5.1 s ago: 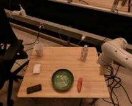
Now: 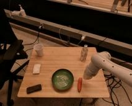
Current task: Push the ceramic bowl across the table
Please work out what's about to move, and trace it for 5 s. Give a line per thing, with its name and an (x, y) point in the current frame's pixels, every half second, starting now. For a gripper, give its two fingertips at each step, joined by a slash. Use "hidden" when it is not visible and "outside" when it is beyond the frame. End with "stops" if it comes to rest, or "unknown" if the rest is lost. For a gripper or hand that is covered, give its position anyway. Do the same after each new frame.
green ceramic bowl: (63, 80) (63, 80) (63, 80) (63, 80) (63, 80) (63, 80) (63, 80) (61, 79) (56, 79) (45, 78) (42, 77)
black rectangular eraser: (34, 89) (34, 89) (34, 89) (34, 89) (34, 89) (34, 89) (34, 89) (34, 89) (34, 89) (31, 90) (28, 91)
robot's right gripper: (84, 79)/(83, 74) (82, 80)/(81, 75) (79, 80)/(78, 76) (80, 80)/(80, 80) (78, 82)/(78, 81) (76, 86)/(75, 81) (76, 86)/(74, 81) (76, 84)/(75, 82) (67, 83)/(67, 82) (56, 83)/(56, 82) (52, 83)/(52, 83)

